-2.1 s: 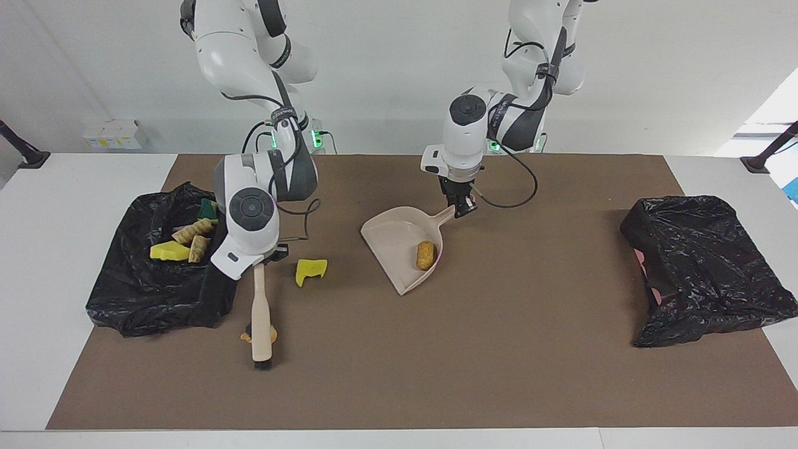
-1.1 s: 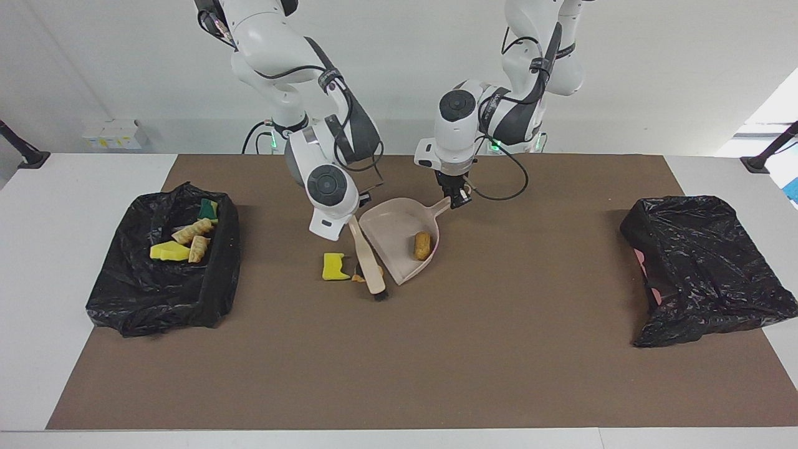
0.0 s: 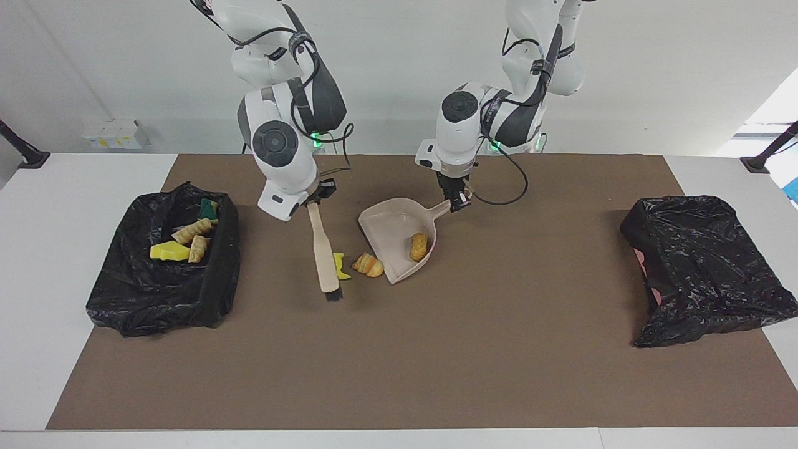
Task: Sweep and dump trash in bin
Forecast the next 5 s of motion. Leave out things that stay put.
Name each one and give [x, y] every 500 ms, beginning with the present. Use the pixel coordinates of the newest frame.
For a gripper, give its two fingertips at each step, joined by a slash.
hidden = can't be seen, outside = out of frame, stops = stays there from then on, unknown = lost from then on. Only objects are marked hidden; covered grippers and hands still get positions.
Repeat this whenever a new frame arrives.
beige hand brush: [323, 249] [307, 271] [351, 254] [380, 229] [371, 205] [398, 198] [416, 191] stops
beige dustpan: [400, 236] [401, 236] [403, 236] [405, 239] [428, 257] [474, 260] [538, 250] [614, 236] [683, 227] [726, 232] [748, 231]
yellow sponge piece: [334, 266] [334, 266] [368, 255] [403, 238] [420, 257] [466, 257] [530, 248] [605, 233] [673, 225] [713, 229] [702, 242]
striped croissant piece: [368, 264] [368, 264] [382, 264] [411, 260] [431, 279] [473, 283] [539, 275] [615, 260] [685, 251] [724, 255] [716, 269]
brown oval nugget: [419, 246] [420, 247] [422, 246] [428, 245] [450, 264] [496, 270] [562, 263] [639, 248] [710, 238] [755, 239] [741, 249]
robot's left gripper: [448, 203]/[453, 211] [449, 203]/[455, 212] [450, 204]/[456, 212] [453, 208]/[458, 216] [478, 230]/[483, 239] [533, 238]/[538, 248] [602, 230]/[608, 241] [678, 216]/[685, 227] [757, 197]/[766, 207] outside outside
robot's right gripper: [306, 205]/[316, 202] [292, 225]/[302, 223] [338, 204]/[346, 200] [347, 186]/[356, 183] [351, 158]/[360, 156] [394, 154]/[403, 154] [421, 151]/[430, 151] [415, 149]/[423, 150] [409, 149]/[417, 150] [407, 152]/[419, 152] [399, 162]/[426, 164]

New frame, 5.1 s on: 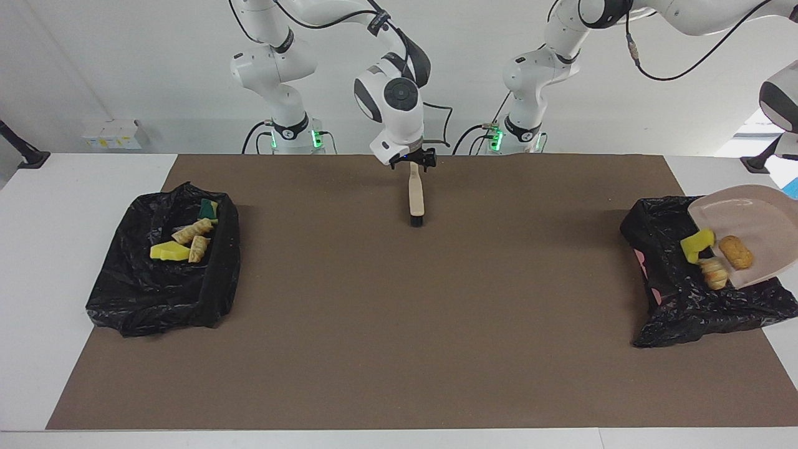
beige dustpan: [752, 231] [772, 226] [754, 225] [685, 243] [613, 261] [544, 260] [478, 261] [433, 277] [423, 291] stops
striped croissant piece: [712, 272] [690, 271] stops
brown oval nugget: [736, 252] [721, 265] stops
robot's left gripper: outside outside outside [736, 190]/[751, 198] [633, 195]/[648, 200] [538, 193]/[552, 195] [468, 195]/[481, 196] [417, 227]/[428, 227] [412, 238]/[429, 238] [417, 219]/[452, 219] [429, 200]/[464, 199]
robot's right gripper: [394, 168]/[424, 171] [343, 204]/[374, 212] [278, 203]/[314, 211] [252, 181]/[291, 190] [216, 164]/[259, 173] [203, 154]/[245, 164] [187, 154]/[231, 162] [189, 155]/[232, 162] [197, 154]/[240, 160] [198, 147]/[241, 153] [198, 147]/[241, 152]

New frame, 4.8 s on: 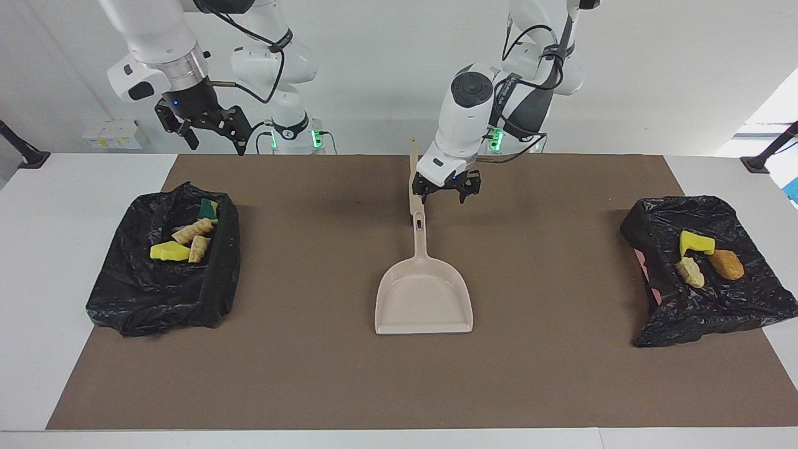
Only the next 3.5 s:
robot's left gripper: [424, 202]/[459, 202] [457, 204]/[493, 201] [524, 215]/[561, 213] [577, 203]/[616, 202] [627, 183]/[667, 183] [643, 175]/[685, 175] [639, 175]/[681, 175] [627, 175]/[670, 177]

